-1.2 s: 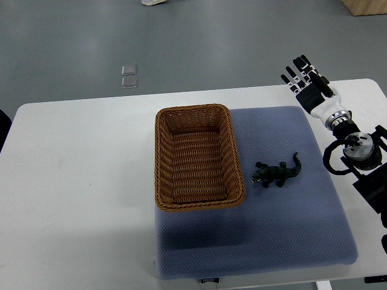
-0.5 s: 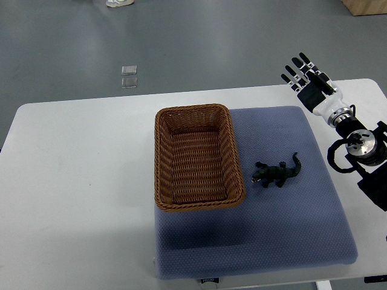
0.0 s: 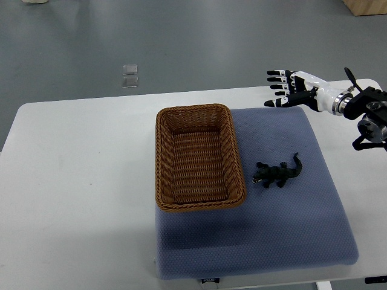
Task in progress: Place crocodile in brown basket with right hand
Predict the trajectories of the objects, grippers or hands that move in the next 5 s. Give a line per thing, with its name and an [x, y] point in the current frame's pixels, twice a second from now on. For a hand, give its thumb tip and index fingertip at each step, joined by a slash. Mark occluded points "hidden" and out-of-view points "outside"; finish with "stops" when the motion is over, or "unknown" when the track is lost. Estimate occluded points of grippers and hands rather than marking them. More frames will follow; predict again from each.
dark green toy crocodile: [278, 172] [278, 172] [278, 172] [278, 172] [277, 170] [277, 163] [276, 157] [278, 143] [292, 104] [265, 79] [211, 99]
right robot hand: [265, 104]/[267, 72] [280, 135]/[264, 104] [287, 155]/[266, 126] [290, 169]/[270, 141] [292, 175]/[273, 149] [292, 171]/[275, 149] [292, 166]/[277, 149] [295, 153]/[281, 137] [311, 114]/[296, 97] [285, 88]/[270, 71] [229, 107]/[216, 92]

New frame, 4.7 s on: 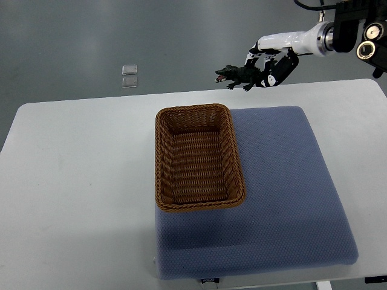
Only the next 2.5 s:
dark green toy crocodile: [243, 75] [191, 115] [187, 140] [194, 147] stops
right robot hand: [262, 84]/[248, 66] [208, 122]/[196, 109] [203, 147]/[190, 132] [213, 152]/[193, 124] [255, 105]/[241, 80] [296, 59]/[289, 35]

